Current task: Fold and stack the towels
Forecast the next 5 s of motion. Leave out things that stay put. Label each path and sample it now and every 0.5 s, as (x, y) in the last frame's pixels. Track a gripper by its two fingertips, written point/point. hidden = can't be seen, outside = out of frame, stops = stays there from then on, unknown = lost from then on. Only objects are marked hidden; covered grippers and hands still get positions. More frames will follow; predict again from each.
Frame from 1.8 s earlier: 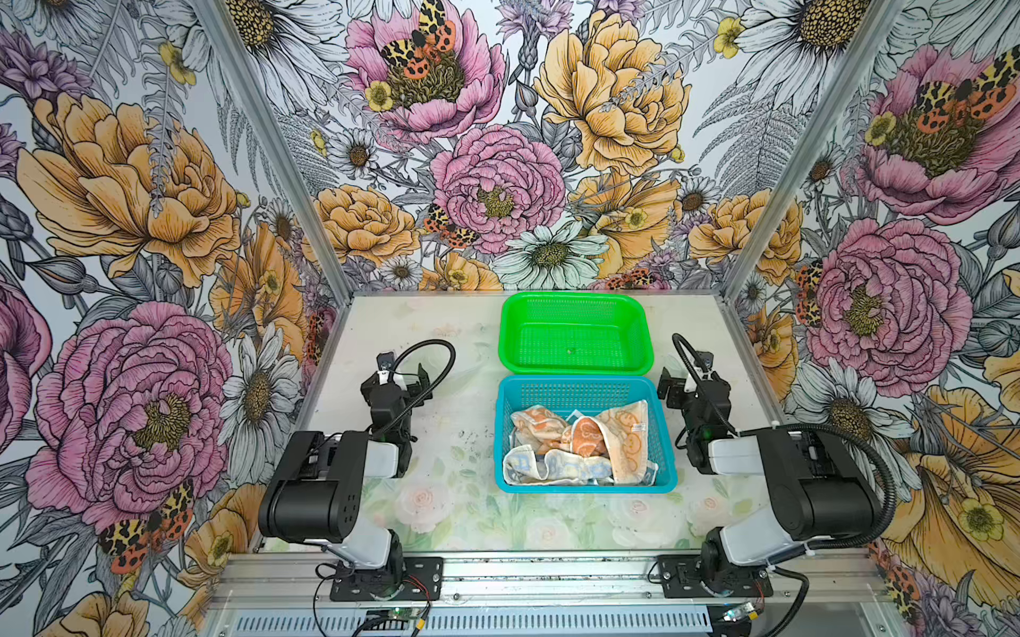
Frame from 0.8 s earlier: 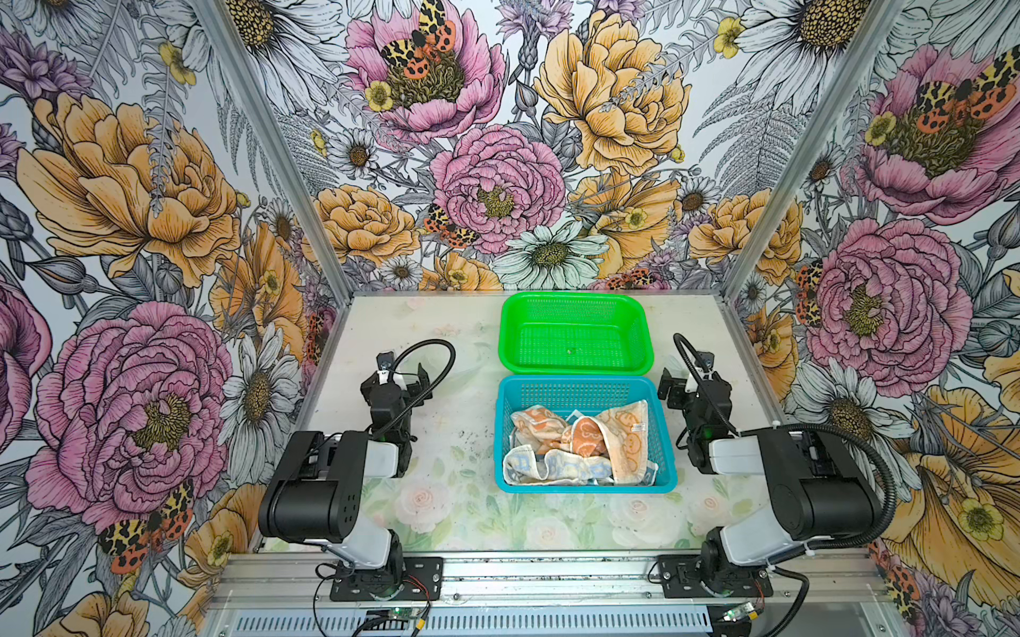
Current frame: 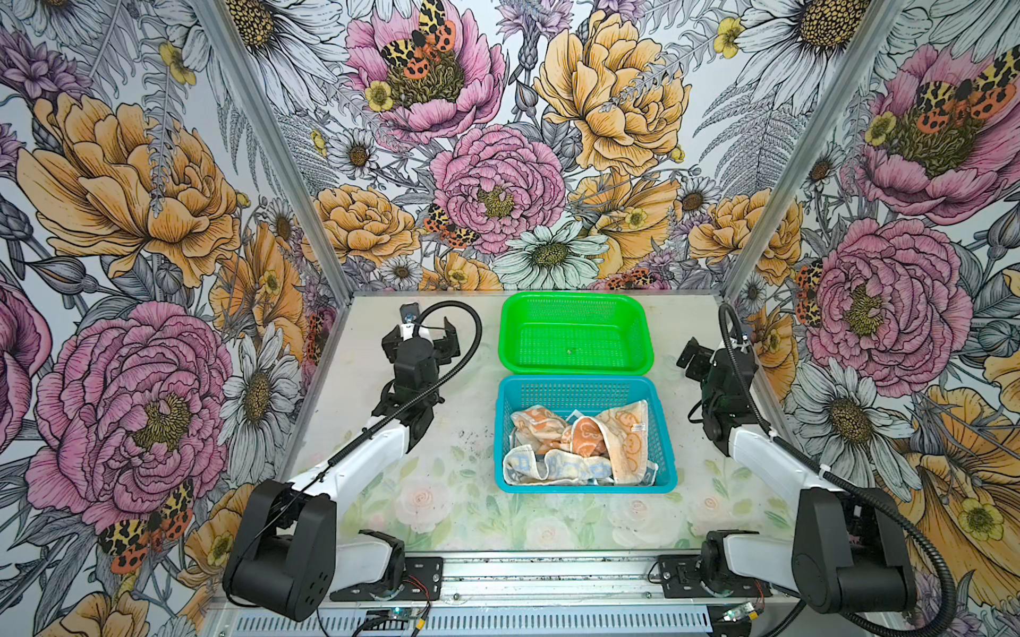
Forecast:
green plastic basket: (575, 333) (575, 333) (553, 330) (501, 342) (483, 348) (481, 349) (480, 346) (462, 340) (423, 348) (390, 352) (383, 349)
left gripper: (397, 326)/(446, 318) (486, 333)/(502, 331) (486, 346)/(501, 348) (482, 356)/(495, 362) (485, 370)/(498, 376) (475, 387)/(486, 392) (480, 381)/(490, 384) (477, 374)/(485, 377) (461, 370)/(468, 373) (441, 365)/(448, 368) (430, 361)/(437, 365)
right gripper: (692, 339)/(732, 347) (644, 336)/(642, 350) (620, 340)/(618, 354) (572, 340)/(575, 355) (542, 337)/(548, 355) (558, 326)/(563, 349) (572, 342)/(576, 363) (581, 346)/(587, 368) (581, 346)/(587, 368) (578, 346)/(584, 368) (574, 346)/(579, 368)

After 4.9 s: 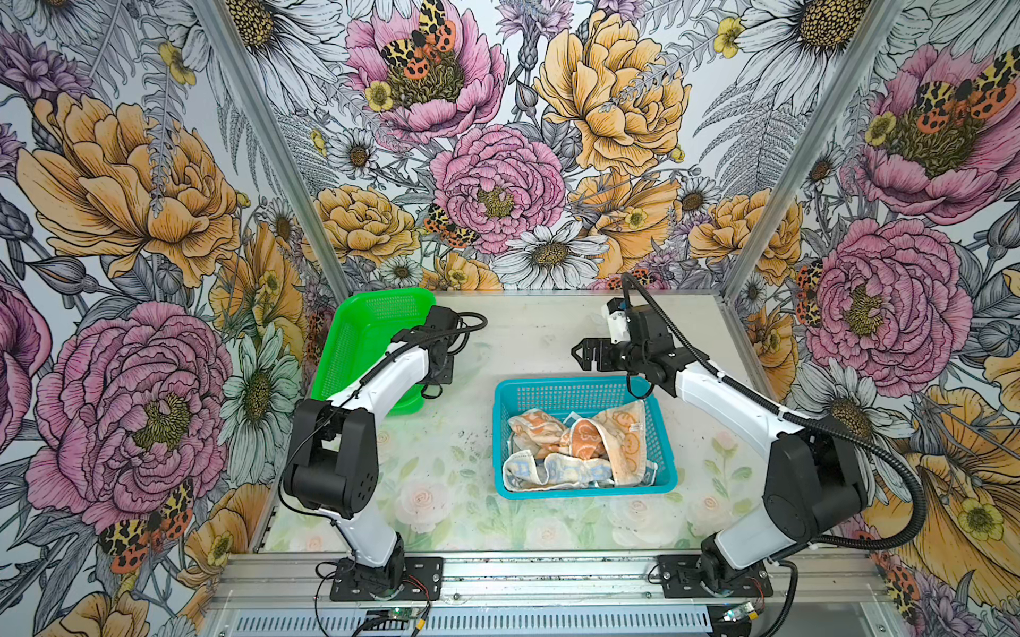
green plastic basket: (375, 350) (415, 344) (437, 342) (438, 342) (439, 344) (463, 345) (466, 344) (463, 342) (454, 337) (440, 331) (427, 335)
left gripper: (426, 360)/(432, 363) (449, 367)/(458, 370) (444, 372)/(458, 380) (410, 375)/(429, 391) (391, 377)/(412, 395) (394, 361)/(412, 380) (397, 352)/(414, 372) (399, 346)/(416, 367) (403, 344)/(421, 367) stops
right gripper: (574, 346)/(579, 368) (575, 346)/(580, 368) (572, 340)/(577, 362) (564, 335)/(572, 358) (562, 341)/(570, 365) (564, 342)/(572, 366) (552, 340)/(558, 361) (537, 336)/(541, 354) (521, 331)/(523, 347) (505, 325)/(505, 340) (490, 325)/(492, 342)

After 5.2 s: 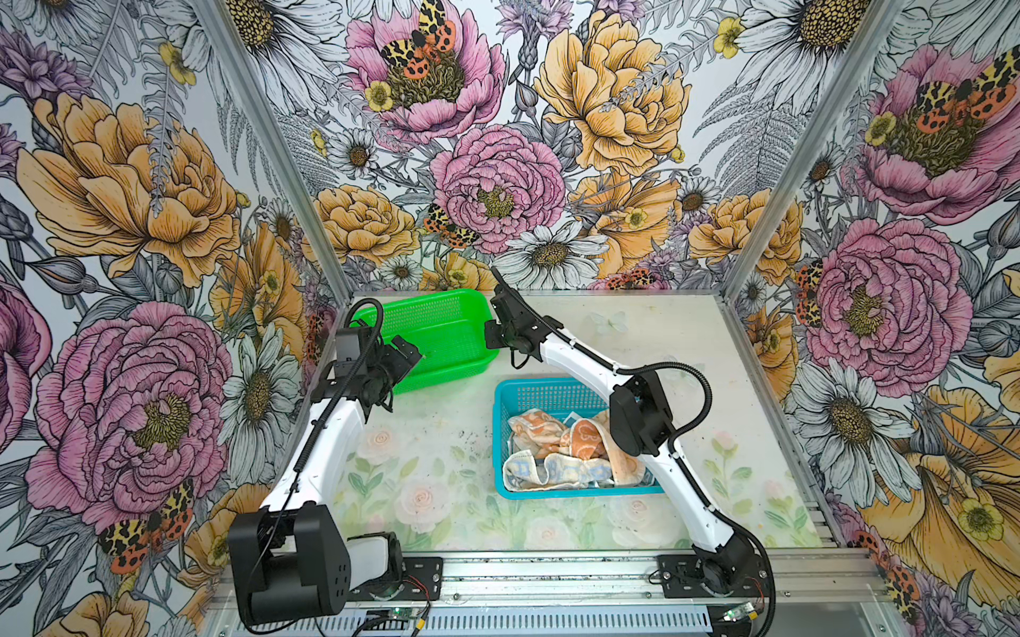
green plastic basket: (421, 339) (421, 340) (421, 341) (408, 341) (397, 333) stops
blue plastic basket of towels: (585, 436) (585, 436) (585, 436) (585, 436) (585, 436) (585, 436) (585, 433) (591, 417) (598, 404) (600, 403) (643, 379)
orange rabbit-print towel: (586, 438) (586, 438) (586, 438) (586, 438) (586, 438) (586, 438) (586, 434) (592, 415) (599, 398) (601, 398) (635, 383)
left gripper: (398, 338)/(421, 357) (458, 299)/(472, 320) (510, 306)/(520, 320) (486, 333)/(494, 341) (472, 329)/(480, 336) (482, 309)/(491, 320) (515, 315)/(519, 335) (529, 334)/(528, 360) (531, 331)/(531, 358) (519, 335)/(519, 362) (519, 336)/(519, 363)
right gripper: (486, 328)/(489, 346) (549, 303)/(551, 325) (609, 317)/(609, 341) (607, 333)/(607, 357) (606, 344)/(608, 368) (591, 359)/(592, 381) (582, 367)/(581, 382) (578, 352)/(578, 361) (572, 339)/(575, 347) (556, 352)/(559, 360) (582, 370)/(587, 377)

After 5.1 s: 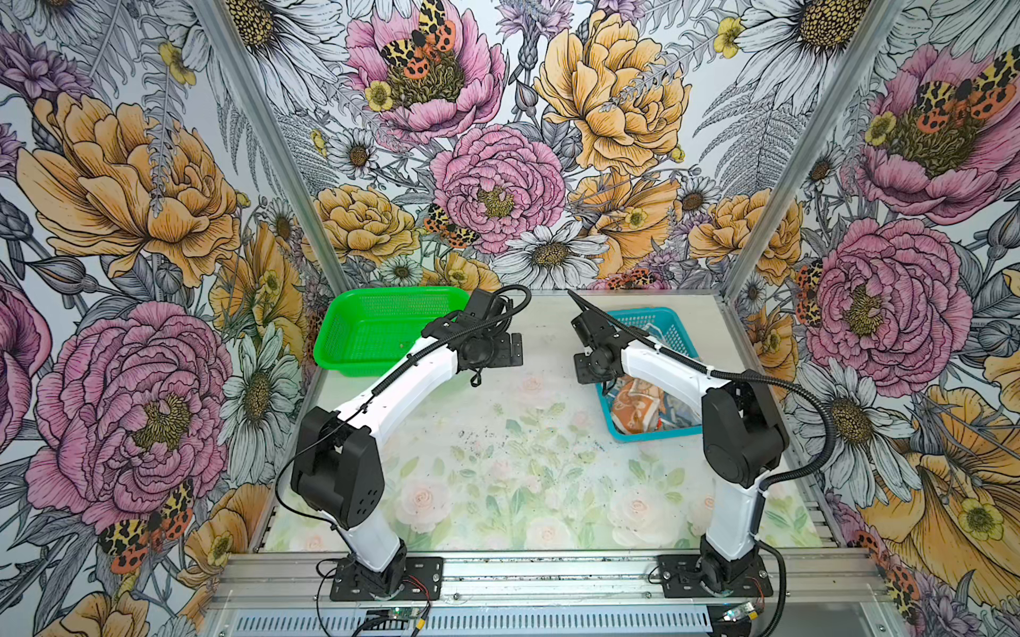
blue plastic basket of towels: (653, 373) (706, 361) (715, 358) stops
orange rabbit-print towel: (644, 379) (692, 368) (697, 362) (695, 360) (693, 360) (691, 357) (634, 304) (568, 366) stops
left gripper: (520, 336)/(520, 363) (537, 341)/(537, 368) (548, 336)/(547, 363) (575, 324)/(572, 350) (595, 306)/(589, 330) (585, 307)/(580, 332) (564, 300)/(562, 328) (527, 325)/(527, 353) (512, 338)/(517, 366) (496, 342)/(504, 368) (495, 344)/(503, 369)
right gripper: (590, 374)/(594, 381) (639, 363)/(645, 369) (650, 347)/(654, 359) (670, 317)/(669, 339) (698, 326)/(694, 344) (685, 324)/(685, 333) (631, 272)/(631, 281) (595, 303)/(595, 325) (565, 371)/(569, 392) (546, 399)/(556, 418) (542, 402)/(553, 418)

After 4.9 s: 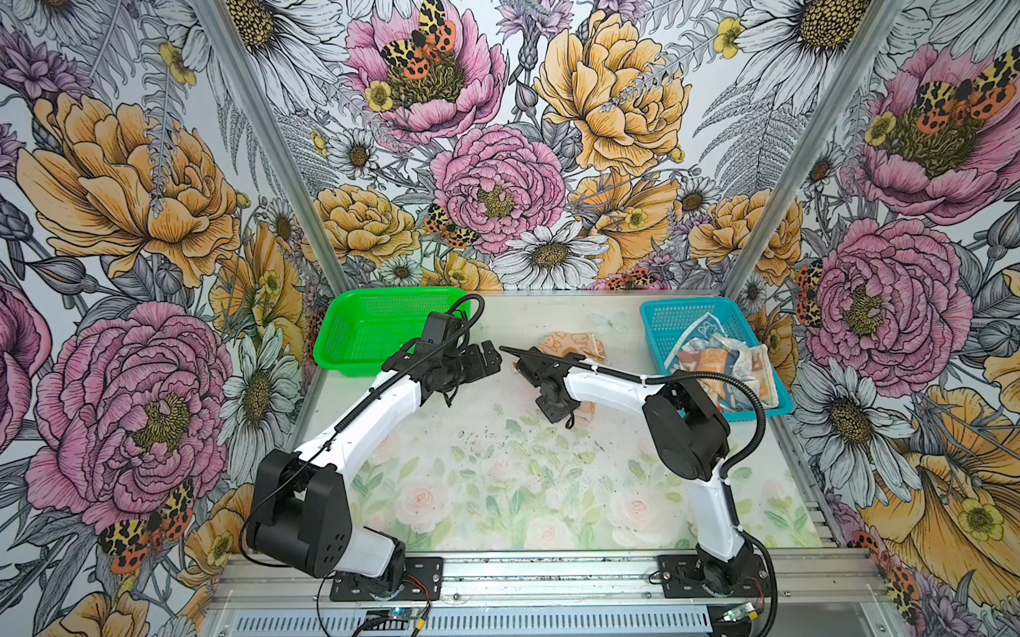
orange rabbit-print towel: (566, 371) (569, 373) (580, 382) (582, 383) (584, 384) (586, 386) (586, 387) (583, 378) (583, 374) (585, 371) (564, 379)
left gripper: (491, 342)/(500, 368) (518, 353)/(521, 378) (556, 384)/(553, 401) (558, 386)/(554, 402) (559, 388)/(556, 403) (563, 395)/(559, 408) (563, 400)/(559, 408) (556, 396)/(554, 401) (539, 351)/(538, 357) (520, 297)/(520, 303) (515, 272)/(515, 278)
right gripper: (540, 404)/(551, 420) (555, 390)/(563, 401) (596, 395)/(602, 411) (599, 394)/(604, 410) (603, 394)/(606, 410) (605, 396)/(607, 412) (606, 404)/(607, 412) (609, 400)/(610, 406) (627, 359)/(627, 366) (649, 311)/(649, 317) (638, 289)/(638, 296)

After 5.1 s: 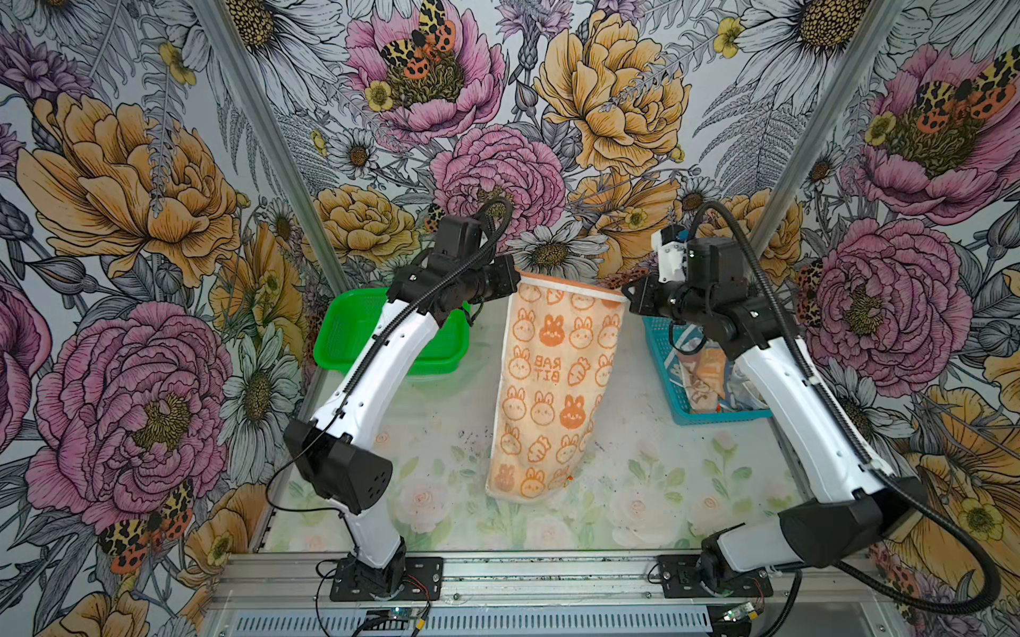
orange rabbit-print towel: (553, 384) (549, 381) (548, 398) (550, 404) (543, 408) stops
left gripper: (518, 276)/(518, 282) (515, 294)/(515, 300) (515, 338)/(515, 344) (513, 392)/(513, 397) (497, 424)/(496, 428) (500, 425)/(498, 430) (500, 425)/(499, 430) (499, 425)/(498, 430) (500, 424)/(498, 429) (502, 443)/(500, 447) (502, 449)/(500, 455)
right gripper: (626, 293)/(626, 299) (601, 308)/(601, 314) (593, 349)/(593, 354) (596, 409)/(596, 414) (601, 433)/(602, 443) (579, 438)/(582, 447) (571, 441)/(574, 450) (573, 444)/(575, 451) (584, 440)/(584, 445) (594, 456)/(594, 461) (594, 460)/(594, 468)

